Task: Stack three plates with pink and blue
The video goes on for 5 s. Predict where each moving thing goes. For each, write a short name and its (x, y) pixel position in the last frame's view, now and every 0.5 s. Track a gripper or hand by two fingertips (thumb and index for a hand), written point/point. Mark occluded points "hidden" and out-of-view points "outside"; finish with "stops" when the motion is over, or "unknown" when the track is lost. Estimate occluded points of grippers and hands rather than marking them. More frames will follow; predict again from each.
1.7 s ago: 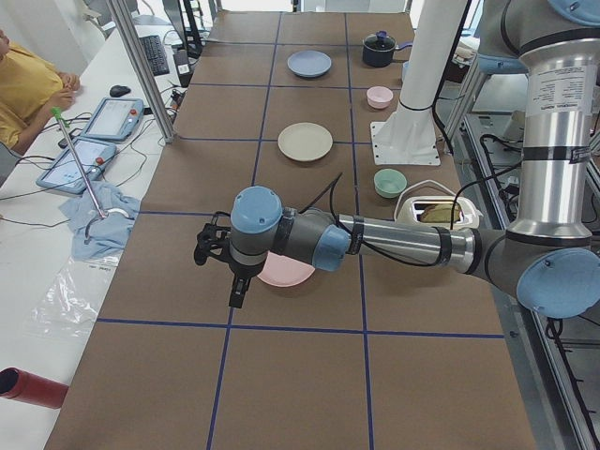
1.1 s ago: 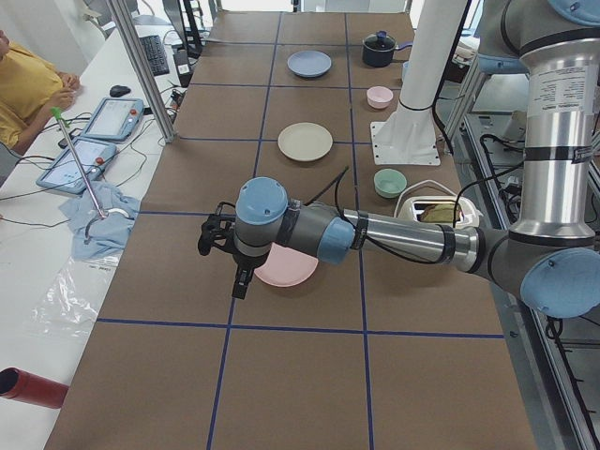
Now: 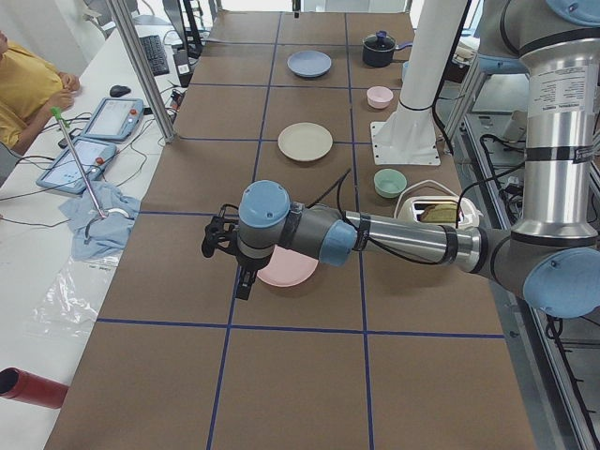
pink plate: (285, 257) (285, 257) (285, 257) (285, 257) (285, 257) (285, 257) (285, 257) (284, 255) (283, 252) (281, 212) (278, 169)
human hand on the left: (67, 90)/(74, 95) (67, 89)/(74, 95) (67, 88)/(73, 95) (67, 88)/(73, 95) (64, 86)/(71, 92) (63, 85)/(70, 90) (64, 85)/(70, 91) (64, 86)/(71, 91) (66, 86)/(72, 92) (62, 85)/(68, 89) (57, 84)/(64, 86)
robot's left gripper: (244, 292)/(254, 260) (247, 289)/(258, 259) (261, 287)/(269, 259) (264, 294)/(271, 268) (268, 290)/(274, 267) (274, 291)/(279, 270) (274, 293)/(279, 274) (275, 288)/(277, 278) (274, 283)/(275, 281) (266, 252)/(267, 250) (270, 197)/(270, 196)

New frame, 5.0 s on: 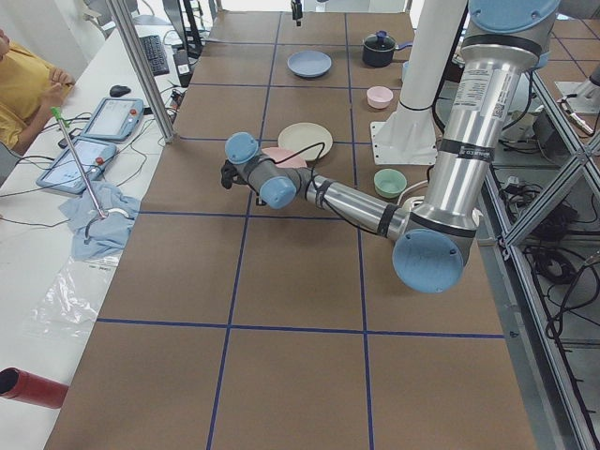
pink plate: (278, 169) (290, 153) (301, 137) (304, 138) stops
blue plate: (309, 64) (309, 64) (309, 64) (309, 64) (309, 64) (308, 64) (306, 66) (303, 67) (292, 78) (289, 93) (298, 111)
robot's left gripper: (270, 197)/(270, 196) (292, 155)/(292, 154) (299, 152)/(299, 152) (302, 156)/(303, 150) (295, 158)/(296, 138) (284, 156)/(284, 135) (283, 154)/(284, 132) (284, 156)/(285, 134) (286, 156)/(287, 134) (276, 163)/(278, 140) (270, 169)/(274, 146)
robot's right gripper: (299, 27)/(295, 22) (299, 27)/(295, 22) (299, 28)/(295, 22) (299, 28)/(295, 22) (298, 38)/(295, 31) (303, 52)/(301, 45) (302, 58)/(301, 53) (300, 57)/(300, 56) (293, 58)/(293, 58) (293, 87)/(293, 87) (307, 110)/(308, 110)

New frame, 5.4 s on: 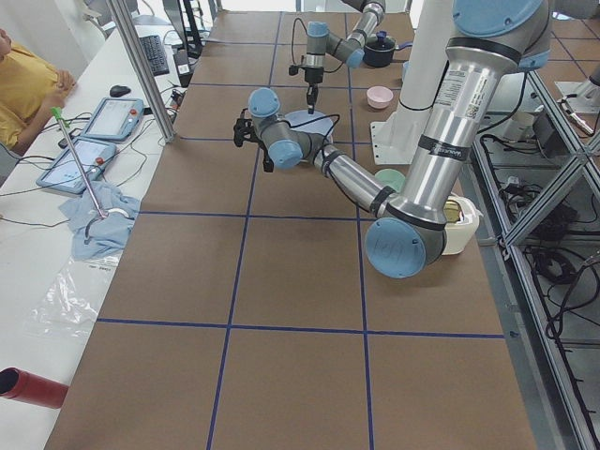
blue plate: (307, 127) (305, 138) stops
robot's left gripper: (270, 169)/(274, 146) (270, 170)/(274, 147) (265, 192)/(272, 169) (247, 239)/(261, 216) (225, 286)/(243, 260) (219, 283)/(238, 257) (229, 269)/(248, 243) (229, 270)/(248, 244) (230, 275)/(248, 249) (235, 282)/(252, 254) (232, 291)/(249, 262)
robot's right gripper: (310, 115)/(310, 115) (308, 117)/(310, 114) (293, 92)/(296, 86) (288, 56)/(289, 49) (287, 30)/(286, 22) (283, 20)/(283, 12) (282, 19)/(282, 11) (281, 19)/(281, 11) (282, 18)/(281, 11) (284, 18)/(284, 11) (287, 16)/(286, 8)

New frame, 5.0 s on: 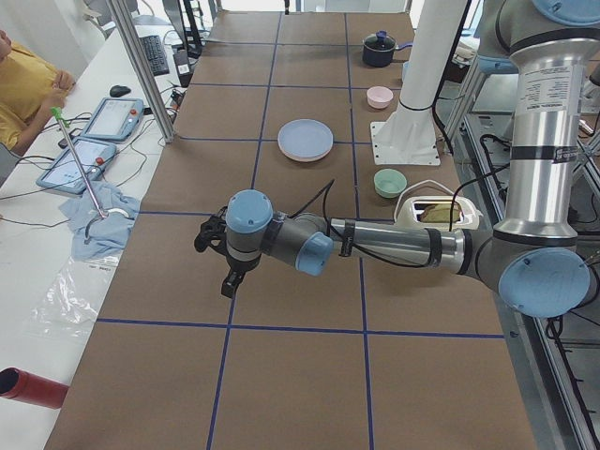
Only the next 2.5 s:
robot's left gripper: (232, 291)/(249, 262) (229, 295)/(244, 266) (237, 290)/(253, 261) (247, 300)/(261, 270) stops

